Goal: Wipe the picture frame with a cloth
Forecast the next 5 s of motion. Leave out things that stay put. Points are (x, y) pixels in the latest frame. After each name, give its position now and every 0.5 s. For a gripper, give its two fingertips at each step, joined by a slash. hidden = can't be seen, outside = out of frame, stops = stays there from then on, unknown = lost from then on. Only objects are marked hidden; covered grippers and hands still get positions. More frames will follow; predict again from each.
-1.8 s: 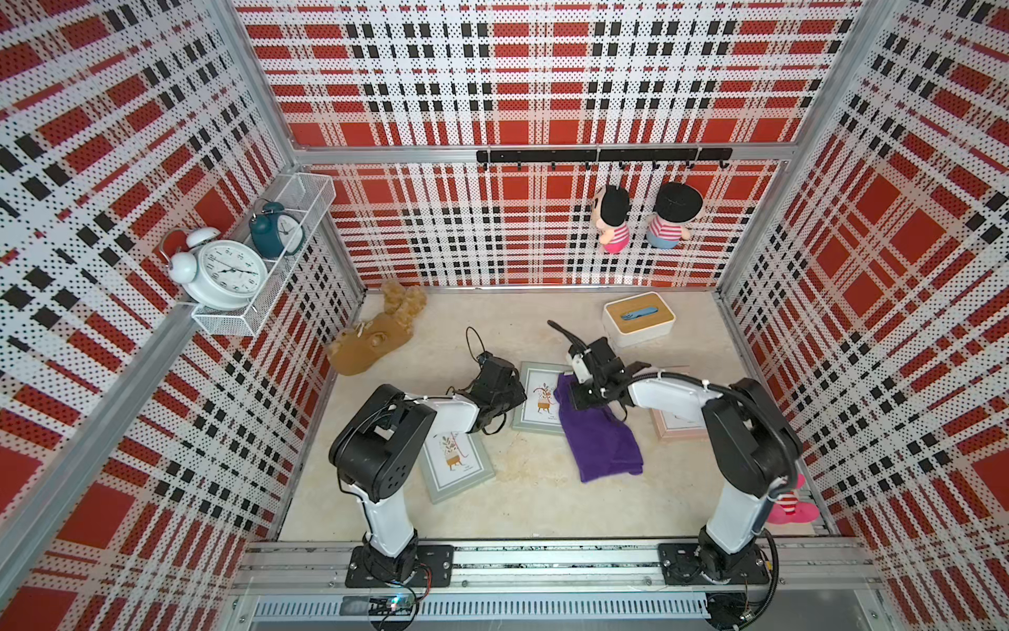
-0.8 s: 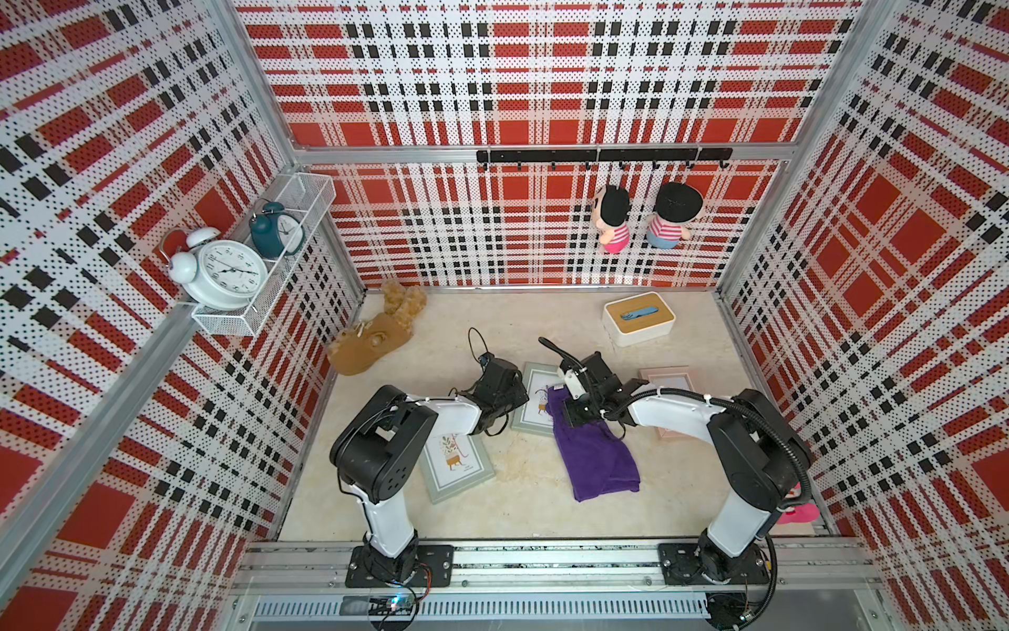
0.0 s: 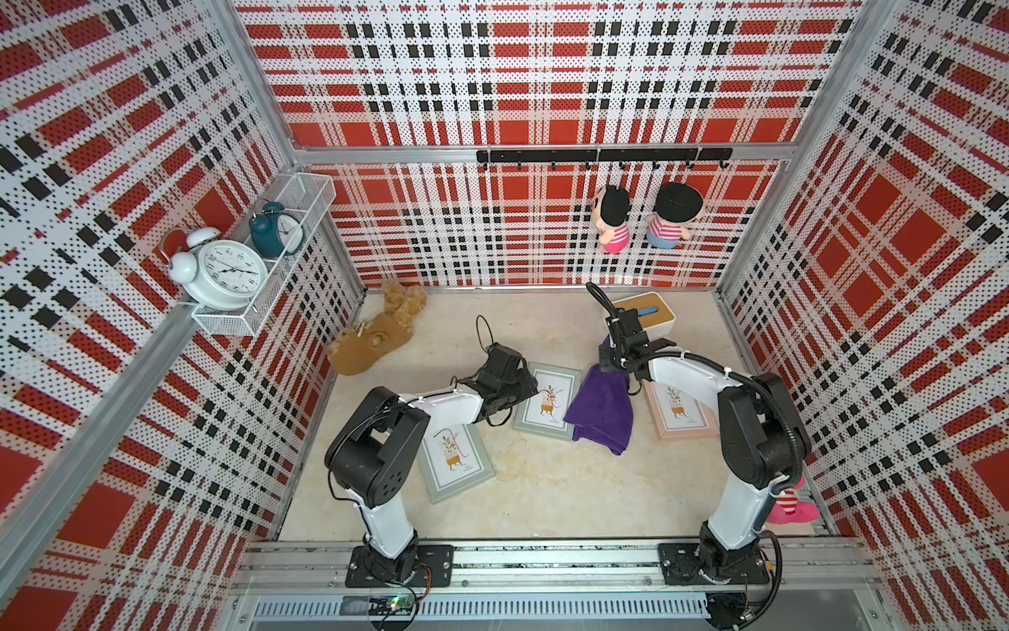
purple cloth: (602, 405) (591, 380) (580, 386) (575, 385) (574, 383) (580, 384) (599, 393) (586, 386) (580, 384) (601, 397) (611, 410)
robot's right gripper: (611, 356)/(613, 355) (568, 342)/(570, 341) (537, 363)/(540, 362) (559, 361)/(561, 360) (555, 361)/(557, 360) (533, 361)/(535, 360) (554, 361)/(556, 361) (558, 363)/(560, 363) (533, 362)/(535, 361) (555, 366)/(557, 366) (545, 373)/(547, 373)

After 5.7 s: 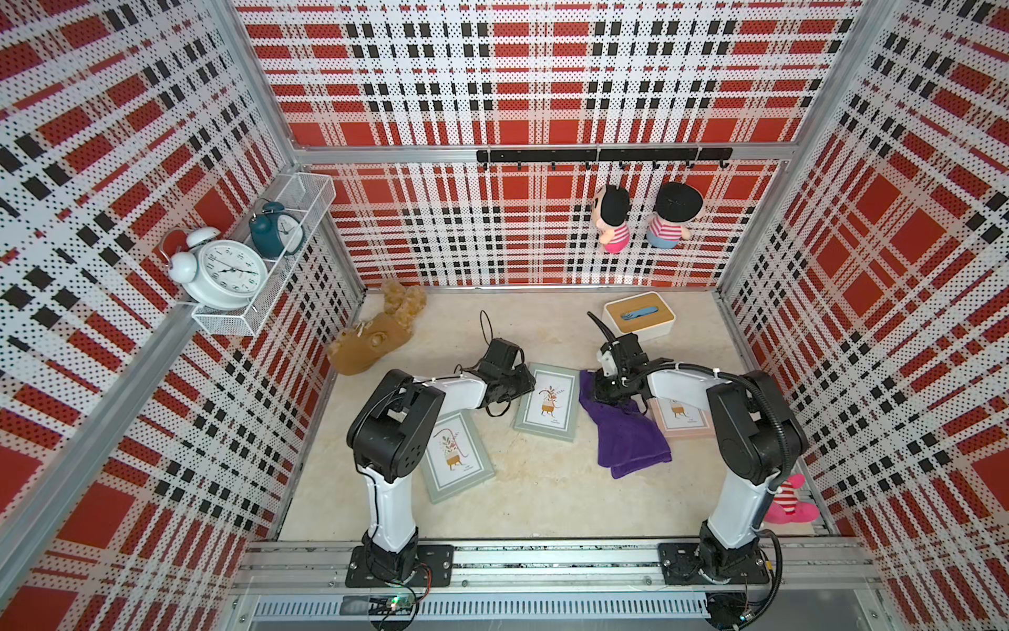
purple cloth: (624, 428) (614, 411) (604, 394) (581, 416) (584, 423) (593, 423) (586, 426) (594, 423) (597, 426) (610, 421) (605, 434)
grey-green picture frame: (549, 401) (542, 390) (534, 379) (534, 380) (536, 380) (539, 381) (542, 382) (545, 380) (547, 383) (555, 380) (556, 381)
robot's left gripper: (524, 386)/(536, 381) (507, 383)/(517, 377) (506, 385)/(513, 380) (506, 384)/(512, 380) (507, 383)/(512, 379) (509, 384)/(514, 380) (509, 384)/(514, 381) (512, 383)/(516, 380) stops
robot's right gripper: (586, 396)/(589, 396) (553, 356)/(555, 357) (574, 358)/(576, 358) (533, 403)/(536, 402) (561, 390)/(564, 390) (540, 403)/(543, 402) (539, 403)/(541, 402) (561, 391)/(563, 390) (582, 381)/(584, 381) (592, 384)/(594, 383) (561, 410)/(563, 409)

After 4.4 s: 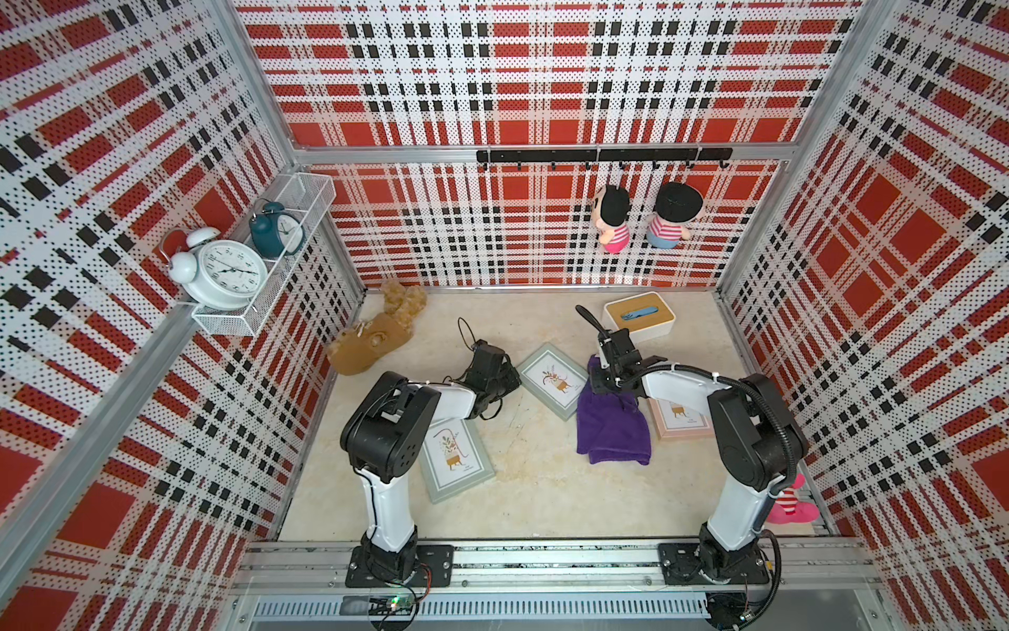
purple cloth: (612, 418) (604, 434) (610, 435) (599, 424) (562, 387) (541, 349) (534, 335) (524, 331) (508, 335) (483, 349) (466, 362)
robot's left gripper: (513, 379)/(517, 376) (513, 376)/(517, 373) (519, 367)/(523, 365) (520, 362)/(533, 356) (490, 333)/(516, 317) (524, 360)/(542, 343) (533, 342)/(540, 323) (525, 322)/(529, 307) (519, 320)/(520, 319) (477, 343)/(478, 342) (471, 349)/(473, 348)
robot's right gripper: (596, 380)/(598, 380) (569, 403)/(571, 402) (562, 406)/(564, 406) (583, 381)/(586, 381) (551, 341)/(553, 342) (535, 303)/(535, 305) (529, 297)/(529, 299) (520, 300)/(519, 302) (521, 304)/(520, 307) (572, 320)/(586, 337) (582, 359)/(598, 362)

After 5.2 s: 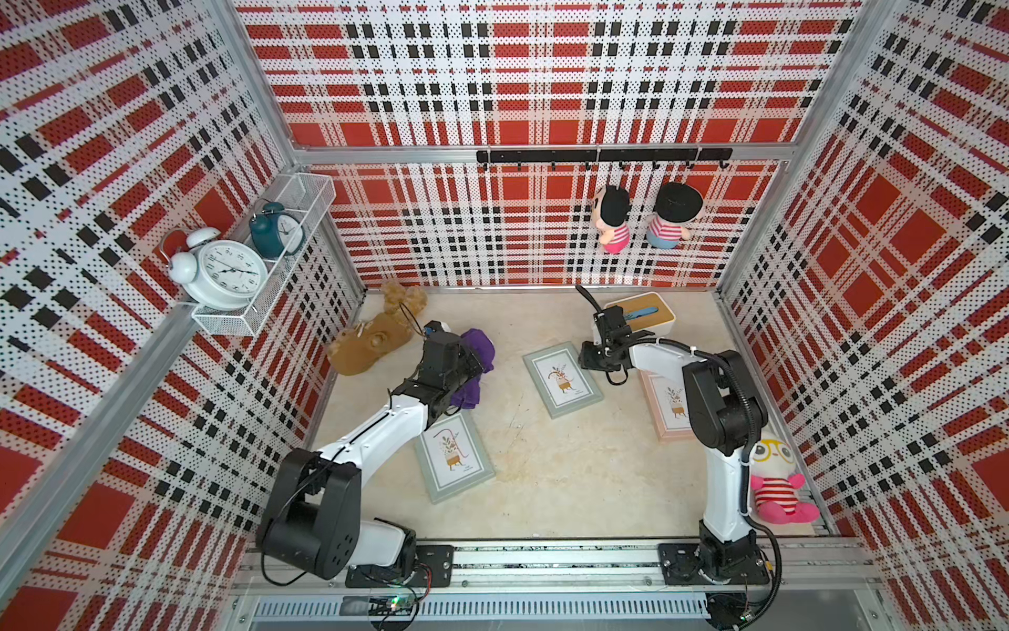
purple cloth: (468, 366) (489, 369) (503, 375) (515, 375) (520, 383) (523, 382) (528, 402) (519, 404) (514, 401) (514, 381) (512, 403)
robot's left gripper: (476, 354)/(477, 353) (496, 361)/(498, 360) (510, 372)/(512, 371) (528, 371)/(530, 370) (545, 372)/(547, 372) (548, 371)/(550, 371) (552, 402)/(555, 402) (542, 361)/(544, 361) (539, 400)/(541, 400) (543, 360)/(545, 359) (536, 405)/(538, 405)
robot's right gripper: (578, 360)/(591, 361) (584, 372)/(591, 374) (588, 395)/(597, 398) (586, 367)/(595, 370) stops

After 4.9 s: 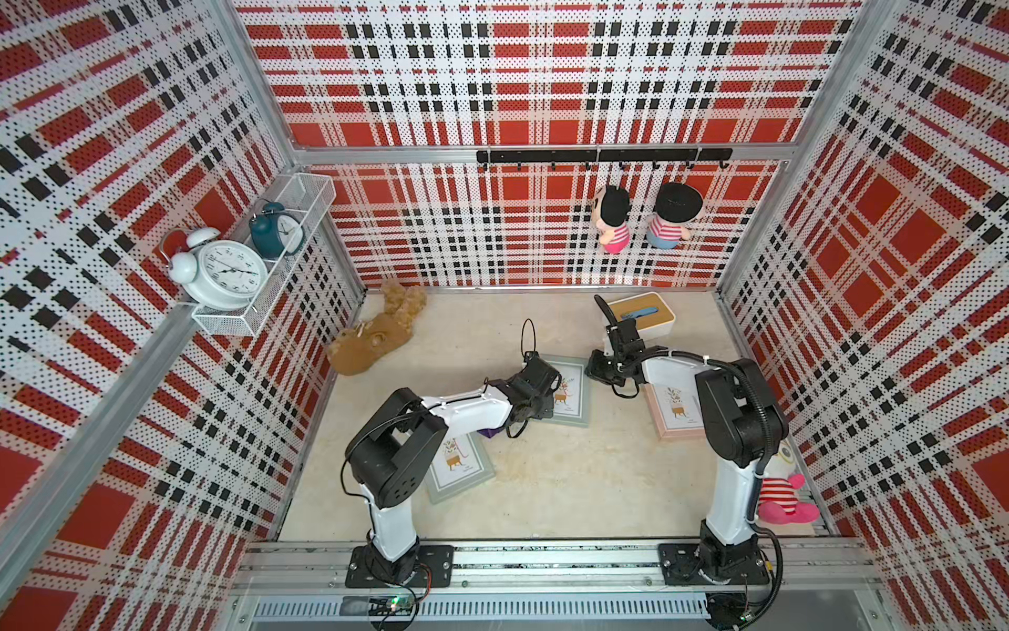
purple cloth: (511, 412) (514, 379) (513, 390) (513, 393) (516, 379) (519, 365) (549, 336) (550, 325) (564, 322) (577, 327) (587, 347)
robot's left gripper: (537, 403)/(539, 403) (542, 364)/(544, 364) (536, 398)/(539, 398) (542, 355)/(544, 355) (530, 404)/(532, 404) (523, 362)/(525, 362) (555, 326)/(557, 325) (568, 307)/(569, 307) (570, 312)/(572, 312) (531, 328)/(553, 322) (517, 363)/(539, 355)
robot's right gripper: (586, 371)/(591, 373) (585, 370)/(590, 372) (585, 370)/(590, 372) (585, 370)/(590, 372) (586, 369)/(591, 371) (574, 338)/(597, 346) (561, 306)/(570, 320) (563, 291)/(557, 308) (562, 298)/(561, 301) (610, 289)/(611, 292) (612, 337)/(615, 338)

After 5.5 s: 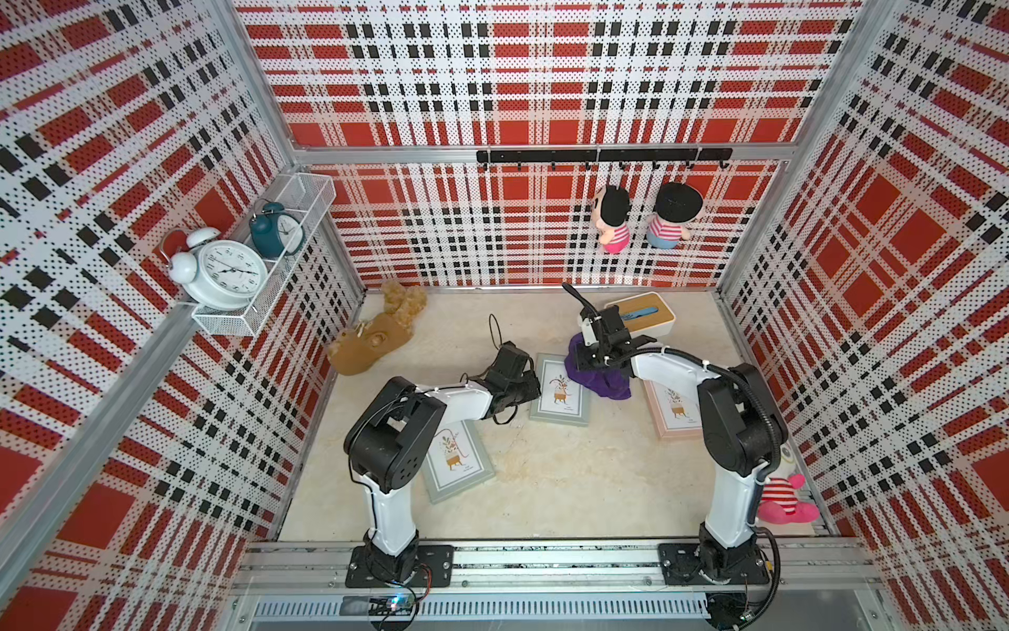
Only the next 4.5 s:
purple cloth: (598, 368) (581, 372) (578, 369) (577, 365) (574, 362) (591, 365) (596, 366) (588, 365) (589, 364) (590, 382)
robot's right gripper: (573, 357)/(577, 356) (554, 371)/(557, 370) (555, 365)/(558, 364) (550, 366)/(554, 364) (544, 362)/(548, 360) (566, 357)/(570, 357) (561, 358)/(565, 357) (556, 361)/(559, 360) (560, 358)/(564, 357) (558, 383)/(561, 382)

